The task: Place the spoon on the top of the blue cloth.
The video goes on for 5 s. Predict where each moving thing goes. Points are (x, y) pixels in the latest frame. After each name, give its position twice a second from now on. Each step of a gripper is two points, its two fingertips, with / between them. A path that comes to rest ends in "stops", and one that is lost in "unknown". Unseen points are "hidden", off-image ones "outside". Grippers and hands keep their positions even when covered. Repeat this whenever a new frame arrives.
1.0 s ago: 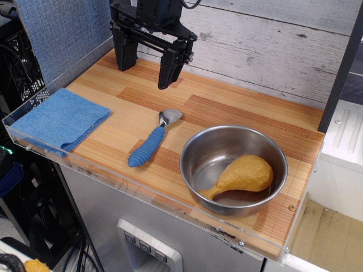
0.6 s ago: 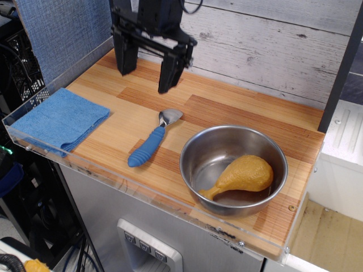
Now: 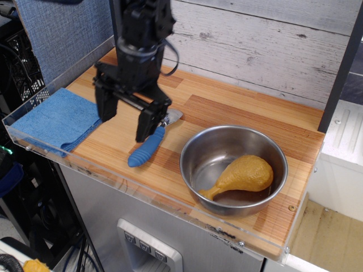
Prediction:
blue-handled metal spoon: (155, 139) (157, 138) (158, 138) (160, 139) (160, 139) (160, 139) (160, 139) (162, 139) (163, 138) (141, 130) (109, 109)
black two-finger robot gripper: (107, 120)/(141, 141) (104, 132)/(138, 150) (100, 144)/(134, 158) (107, 140)/(142, 153) (126, 123)/(162, 141) (109, 139)/(143, 157) (111, 147)/(145, 165) (117, 152)/(142, 166) (121, 154)/(141, 165) (103, 143)/(123, 152) (76, 117)/(96, 124)

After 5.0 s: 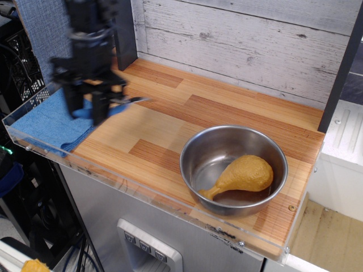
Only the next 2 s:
blue-handled metal spoon: (109, 109) (65, 116) (49, 120) stops
black two-finger robot gripper: (76, 117)/(96, 124) (30, 129)/(50, 136) (12, 139)/(33, 144) (8, 129)/(45, 136) (18, 86)/(60, 94)

